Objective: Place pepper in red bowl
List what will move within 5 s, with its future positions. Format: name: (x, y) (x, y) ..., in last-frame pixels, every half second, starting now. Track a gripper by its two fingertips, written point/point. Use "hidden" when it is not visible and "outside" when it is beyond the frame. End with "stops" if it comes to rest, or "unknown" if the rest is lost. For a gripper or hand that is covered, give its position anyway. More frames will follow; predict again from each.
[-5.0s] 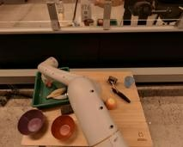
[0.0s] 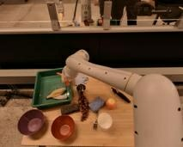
red chili pepper: (64, 78) (63, 81) (63, 83) (63, 86) (63, 88) (62, 91) (62, 93) (62, 95) (61, 98) (61, 100) (61, 103)
robot's right gripper: (67, 79)/(65, 80) (71, 81)/(69, 81) (73, 82)/(71, 82) (75, 82)/(74, 83) (77, 84)/(75, 84) (76, 86)/(75, 86) (74, 88)/(72, 89) (71, 91)/(70, 92) (69, 95)/(67, 95) (66, 99)/(65, 99) (63, 103)/(61, 103)

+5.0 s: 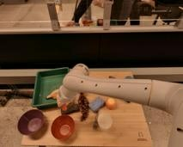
red chili pepper: (61, 103) (59, 105) (57, 106) (56, 108) (54, 110) (52, 112) (50, 114) (49, 116) (47, 118) (45, 118) (43, 119)
robot's right gripper: (63, 103)/(61, 103) (60, 107)/(59, 108) (58, 112)/(57, 112) (57, 114)/(55, 115) (55, 116)/(54, 117) (54, 118)/(53, 118) (53, 119)/(51, 120) (51, 119)/(50, 120) (50, 119)/(49, 120) (49, 119)/(47, 120) (47, 119)/(45, 120)

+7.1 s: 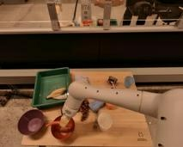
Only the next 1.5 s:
robot's right gripper: (65, 123)/(64, 124) (66, 120)/(62, 128) (67, 113)/(59, 129) (66, 112)/(59, 129)

